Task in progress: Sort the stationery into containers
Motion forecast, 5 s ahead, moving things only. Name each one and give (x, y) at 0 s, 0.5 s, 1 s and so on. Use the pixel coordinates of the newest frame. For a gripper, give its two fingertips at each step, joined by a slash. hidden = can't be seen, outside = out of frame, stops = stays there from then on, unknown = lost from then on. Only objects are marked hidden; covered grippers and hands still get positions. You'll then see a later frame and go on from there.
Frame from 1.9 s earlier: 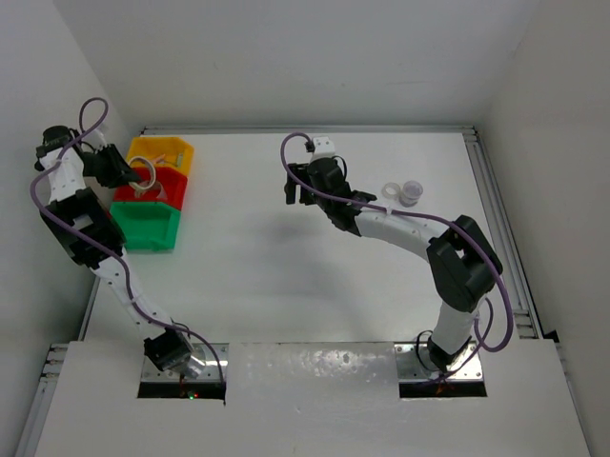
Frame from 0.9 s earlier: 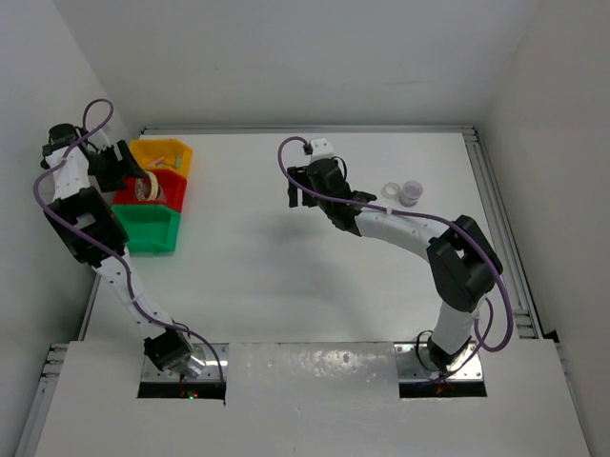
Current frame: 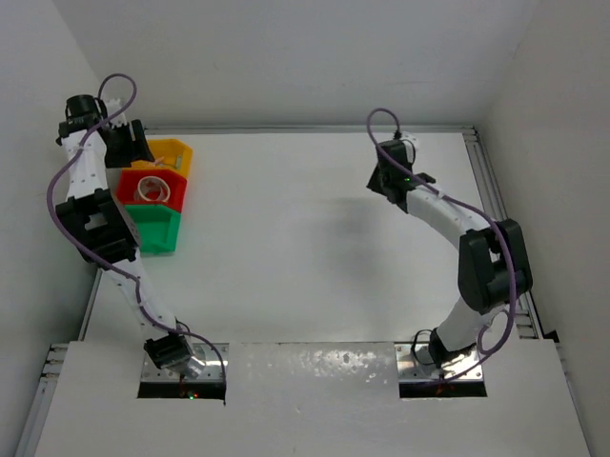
small clear tape roll: hidden hidden (391, 188) (389, 184) (389, 184) hidden (322, 172) (298, 178) (281, 187) (273, 188) (161, 177)
robot's left gripper: (133, 163)/(152, 159) (130, 155)/(150, 150) (132, 154)/(152, 150) (132, 154)/(152, 150) (133, 154)/(152, 150) (133, 154)/(153, 149) (170, 152)/(189, 150) (260, 178)/(277, 184) (273, 183)/(279, 185) (272, 184)/(275, 185) (153, 169)/(155, 168)
robot's right gripper: (375, 180)/(379, 182) (396, 187)/(400, 190) (405, 193)/(409, 197) (401, 190)/(405, 194) (398, 170)/(403, 174) (396, 183)/(402, 188) (379, 182)/(379, 182) (301, 175)/(301, 175) (291, 184)/(291, 184) (281, 184)/(295, 185) (282, 183)/(307, 183)

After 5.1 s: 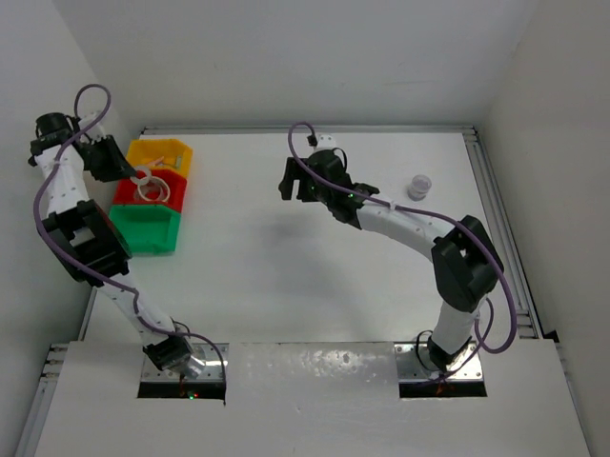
small clear tape roll: (140, 175) (147, 181) (150, 188) (161, 190) stops
robot's left gripper: (135, 174)/(137, 173) (142, 182)/(145, 180) (140, 184)/(149, 181) (144, 176)/(157, 172) (150, 152)/(164, 149) (151, 156)/(165, 153) (151, 156)/(165, 153) (149, 157)/(164, 153) (148, 156)/(163, 153) (150, 155)/(165, 152) (157, 151)/(173, 148)
robot's right gripper: (283, 184)/(309, 184) (293, 188)/(318, 189) (298, 186)/(323, 187) (346, 172)/(352, 174) (405, 163)/(432, 176) (409, 194)/(436, 201) (418, 196)/(443, 197) (413, 191)/(435, 189) (416, 186)/(432, 184) (382, 194)/(398, 189) (280, 231)/(293, 220)

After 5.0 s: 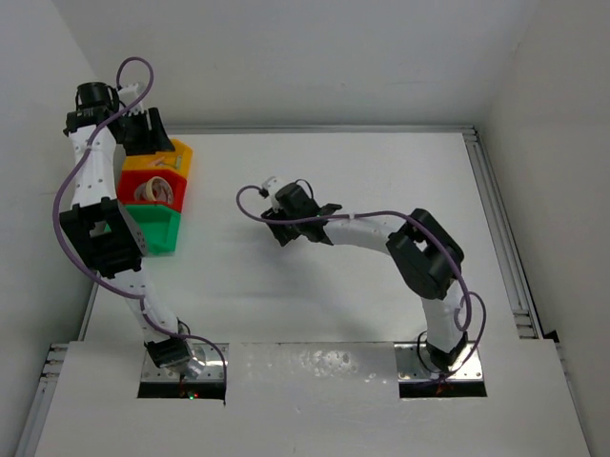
small clear plastic jar: hidden hidden hidden (280, 235) (280, 235) (280, 235) (150, 185) (138, 207) (138, 222) (142, 227) (143, 227)
robot's left gripper: (157, 151)/(173, 148) (166, 155)/(183, 152) (236, 173)/(258, 183) (273, 218)/(290, 239) (273, 225)/(286, 242) (273, 229)/(284, 241) (139, 181)/(159, 180) (126, 218)/(143, 212) (131, 233)/(148, 228) (131, 229)/(153, 222) (115, 189)/(143, 184)
robot's right gripper: (279, 231)/(293, 220) (271, 243)/(294, 224) (300, 215)/(327, 199) (369, 233)/(401, 231) (375, 232)/(406, 232) (379, 231)/(411, 231) (371, 231)/(401, 232) (361, 218)/(391, 218) (359, 218)/(389, 218) (359, 218)/(389, 217) (371, 217)/(404, 218)

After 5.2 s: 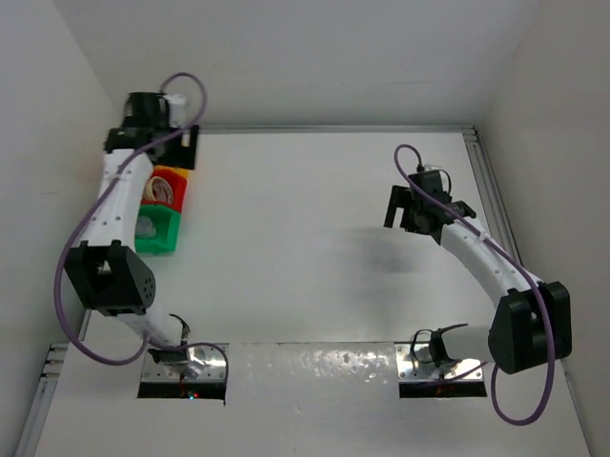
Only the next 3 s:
robot's left gripper: (164, 158)/(192, 163) (238, 224)/(257, 238) (243, 224)/(262, 239) (243, 224)/(262, 239) (202, 182)/(225, 197) (153, 254)/(187, 276) (157, 265)/(189, 290)
robot's right gripper: (391, 220)/(424, 227) (420, 243)/(453, 257) (426, 245)/(458, 261) (425, 247)/(457, 263) (424, 248)/(457, 263) stops

